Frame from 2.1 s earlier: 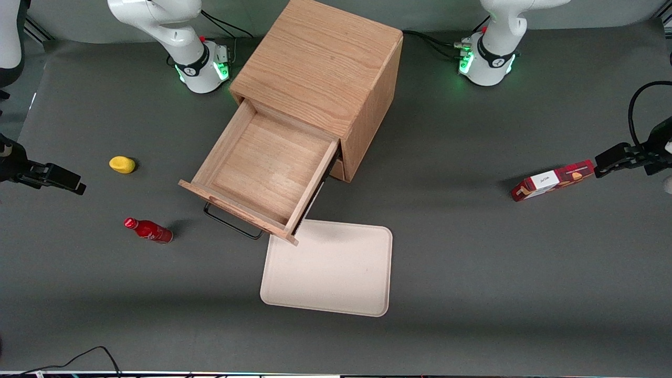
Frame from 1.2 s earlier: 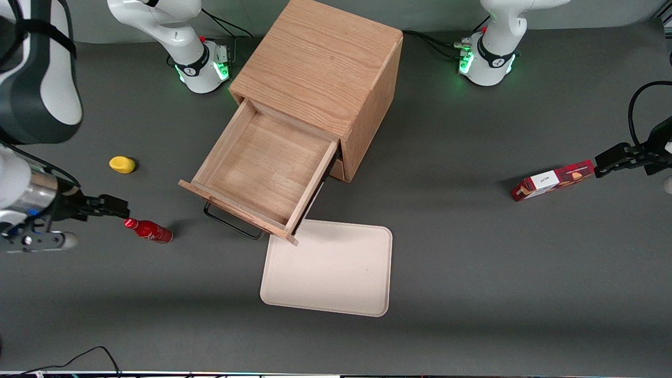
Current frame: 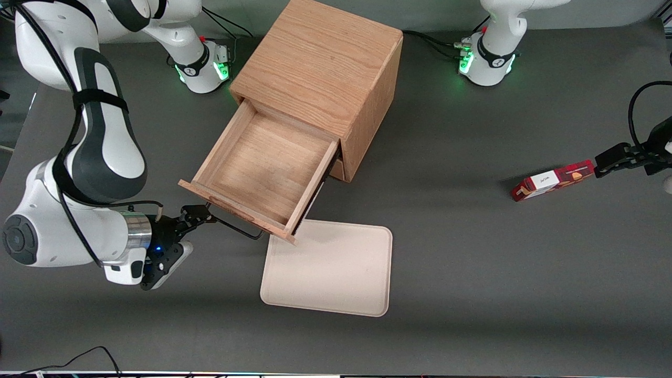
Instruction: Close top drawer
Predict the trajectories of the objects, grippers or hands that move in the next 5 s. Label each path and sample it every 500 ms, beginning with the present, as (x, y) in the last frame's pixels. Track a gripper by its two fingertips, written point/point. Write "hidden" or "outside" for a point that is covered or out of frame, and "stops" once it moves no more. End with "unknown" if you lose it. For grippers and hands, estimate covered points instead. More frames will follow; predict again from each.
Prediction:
wooden top drawer: (266, 169) (266, 169) (266, 169) (266, 169) (267, 168) (269, 163) (275, 152) (284, 137) (293, 122) (302, 108) (308, 97)
gripper: (192, 244)/(214, 220) (204, 242)/(224, 218) (210, 241)/(229, 218) (215, 243)/(234, 220) (221, 243)/(239, 220) (227, 240)/(244, 216) (232, 228)/(249, 204) (243, 212)/(260, 187) (253, 194)/(270, 170) (261, 179)/(279, 155) (266, 169)/(284, 145)

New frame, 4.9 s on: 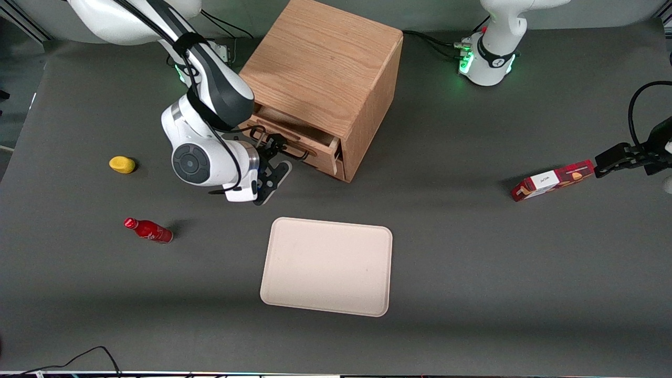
gripper: (265, 171)/(284, 147) (272, 161)/(291, 137) (273, 159)/(292, 135) (272, 159)/(292, 135) (272, 158)/(292, 135) (272, 157)/(293, 134) (272, 157)/(292, 134) (262, 160)/(285, 136) (204, 177)/(236, 159) (125, 185)/(165, 182) (56, 186)/(94, 192)

